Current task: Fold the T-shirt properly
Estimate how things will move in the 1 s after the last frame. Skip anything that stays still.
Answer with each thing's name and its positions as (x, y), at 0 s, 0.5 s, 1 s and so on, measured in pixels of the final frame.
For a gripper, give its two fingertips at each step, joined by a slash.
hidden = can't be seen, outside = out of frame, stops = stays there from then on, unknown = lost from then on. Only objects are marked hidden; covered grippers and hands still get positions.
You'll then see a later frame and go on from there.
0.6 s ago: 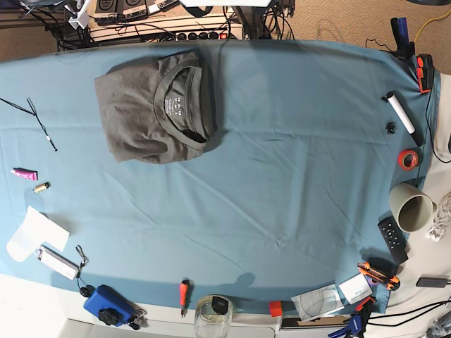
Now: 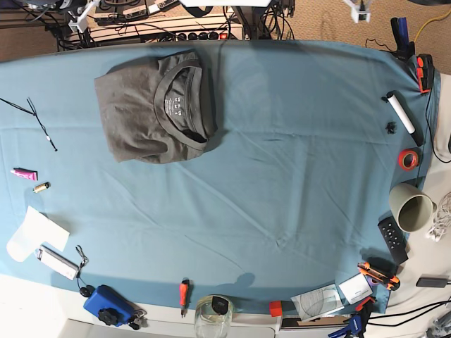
robot's left gripper: outside outside outside/(315, 0)
robot's right gripper: outside outside (138, 13)/(132, 16)

